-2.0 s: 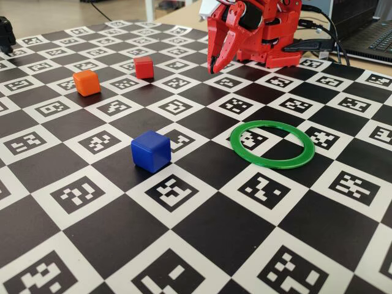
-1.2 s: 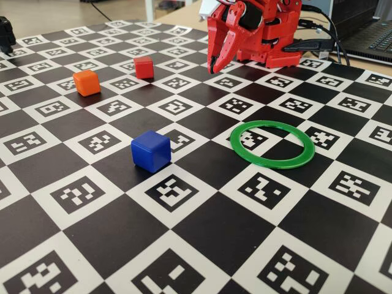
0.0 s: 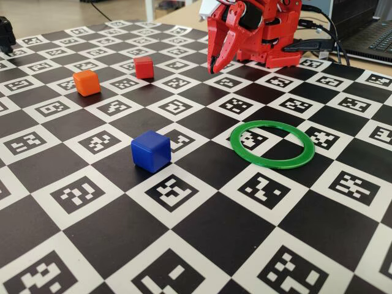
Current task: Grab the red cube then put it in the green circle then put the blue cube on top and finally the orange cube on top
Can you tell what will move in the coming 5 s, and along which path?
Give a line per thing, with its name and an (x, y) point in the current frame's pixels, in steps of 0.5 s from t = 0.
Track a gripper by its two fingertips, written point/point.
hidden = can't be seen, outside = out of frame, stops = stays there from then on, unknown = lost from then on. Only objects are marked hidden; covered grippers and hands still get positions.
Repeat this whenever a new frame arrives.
red robot gripper: (214, 73)/(211, 73) (214, 73)/(211, 73) (214, 73)/(211, 73) (215, 57)/(211, 57) (215, 40)/(212, 41) (216, 31)/(213, 32) outside (103, 15)/(156, 24) (107, 40)/(157, 46) (112, 57)/(158, 61) (116, 66)/(159, 68)

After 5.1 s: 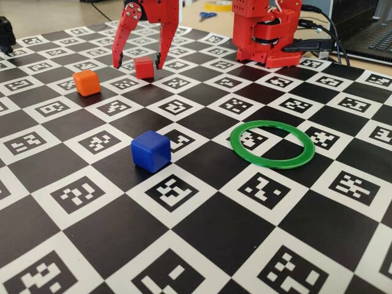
red cube: (144, 67) (148, 67) (152, 62) (151, 19) (193, 3) (260, 7) (268, 65) (276, 108) (281, 125) (282, 132) (282, 133)
red robot gripper: (117, 68)/(159, 69) (135, 72)/(160, 70) (139, 68)/(164, 64) (140, 21)/(163, 20) (188, 6)/(201, 2) (262, 14)/(260, 6) (270, 77)/(269, 66) (279, 123)/(277, 110) (286, 141)/(282, 127) (286, 149)/(282, 134) (280, 156)/(281, 135)

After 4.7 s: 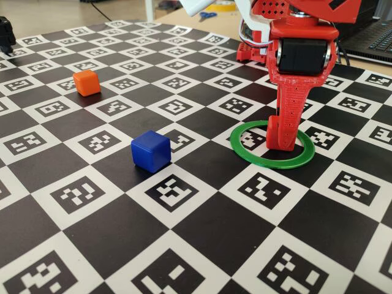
blue cube: (151, 151) (151, 151) (151, 151) (151, 151) (151, 151) (151, 151) (151, 151) (151, 151) (155, 146) (161, 140) (168, 62)
red robot gripper: (285, 149)/(282, 135) (276, 161)/(281, 135) (252, 113)/(265, 92) (197, 48)/(234, 54) (147, 65)/(201, 71) (100, 138)/(166, 124) (104, 151)/(166, 133) (108, 165)/(166, 142) (125, 164)/(168, 141) (145, 159)/(171, 138) (150, 77)/(179, 63)

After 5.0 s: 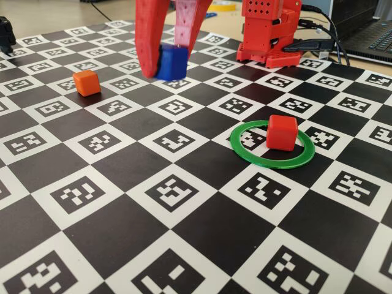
blue cube: (168, 62) (221, 13) (292, 8) (296, 51) (300, 90) (297, 97) (289, 103) (288, 107) stops
red robot gripper: (150, 77)/(179, 63) (210, 26)/(228, 12) (290, 21)/(291, 9) (294, 67)/(295, 52) (300, 110)/(300, 92) (295, 118)/(296, 100) (287, 123)/(289, 106) (285, 129)/(288, 110) (262, 116)/(273, 99) (207, 74)/(234, 67) (152, 32)/(196, 36)

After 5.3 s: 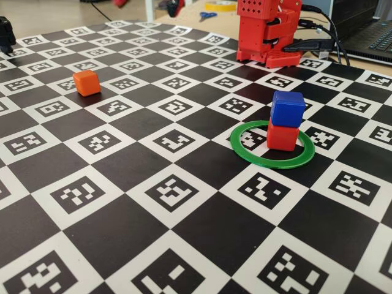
orange cube: (87, 83) (87, 83) (87, 83) (87, 83) (87, 83) (87, 83) (87, 83) (90, 82) (95, 81) (109, 62) (140, 15)
red robot gripper: (119, 7)/(173, 17) (77, 17)/(136, 25) (34, 27)/(100, 34) (36, 53)/(99, 55) (39, 71)/(100, 69) (44, 80)/(101, 76) (48, 88)/(102, 83) (61, 89)/(105, 84) (76, 89)/(108, 83) (96, 70)/(121, 63) (126, 24)/(151, 15)

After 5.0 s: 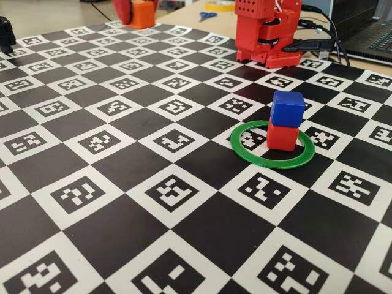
orange cube: (140, 15) (204, 16) (268, 16) (284, 37) (288, 62) (291, 78) stops
red robot gripper: (126, 24)/(151, 15) (195, 26)/(211, 15) (264, 28)/(270, 16) (281, 50)/(285, 37) (286, 78)/(289, 64) (288, 95)/(291, 80) (287, 97)/(290, 81) (284, 100)/(290, 79) (282, 101)/(290, 75) outside outside

